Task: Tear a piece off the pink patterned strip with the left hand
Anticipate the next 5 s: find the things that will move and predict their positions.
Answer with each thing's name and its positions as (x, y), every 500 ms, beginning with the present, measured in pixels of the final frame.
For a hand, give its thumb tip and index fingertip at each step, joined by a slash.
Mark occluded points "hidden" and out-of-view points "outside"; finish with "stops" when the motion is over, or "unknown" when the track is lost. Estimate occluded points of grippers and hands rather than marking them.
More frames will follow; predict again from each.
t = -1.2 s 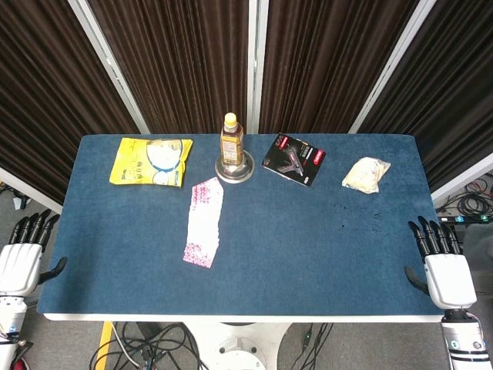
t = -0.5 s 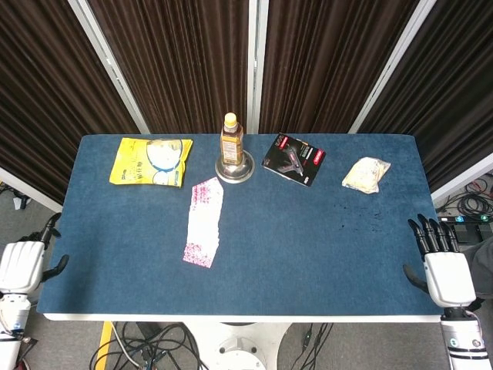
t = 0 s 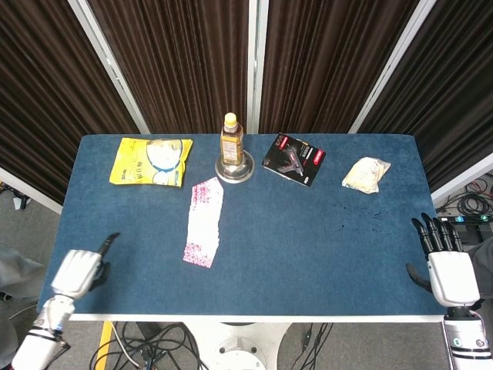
pink patterned card: (199, 255) (199, 255) (199, 255) (198, 254) (189, 251) (169, 245) (155, 240) stops
left robot hand: (109, 264)/(119, 234) (152, 274)/(168, 251) (177, 276)/(193, 255) (181, 274)/(196, 254) (172, 270)/(187, 250) (153, 265)/(167, 244) (133, 252)/(144, 231) (157, 259)/(169, 239) (176, 265)/(190, 245) (179, 271)/(194, 251) (169, 279)/(184, 258)
right robot hand: (408, 264)/(413, 219) (409, 263)/(415, 218) (411, 262)/(419, 217) (414, 261)/(422, 216) (414, 261)/(421, 216) (410, 261)/(416, 216) (405, 260)/(410, 215) (406, 260)/(412, 214) (413, 259)/(421, 214) stops

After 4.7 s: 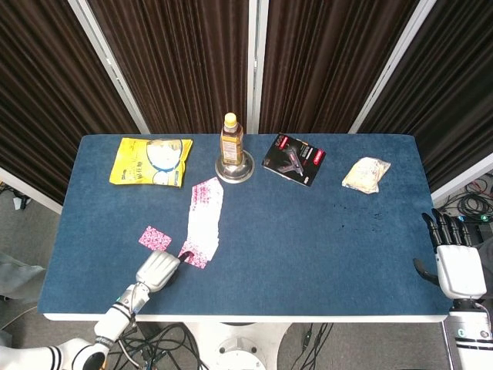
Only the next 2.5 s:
pink patterned card: (194, 255) (193, 256) (193, 256) (190, 259) (184, 265) (180, 268)
left robot hand: (176, 274)/(192, 254) (165, 281)/(179, 261) (175, 274)/(190, 252) (172, 277)/(186, 255) (163, 277)/(177, 255) (157, 277)/(171, 255)

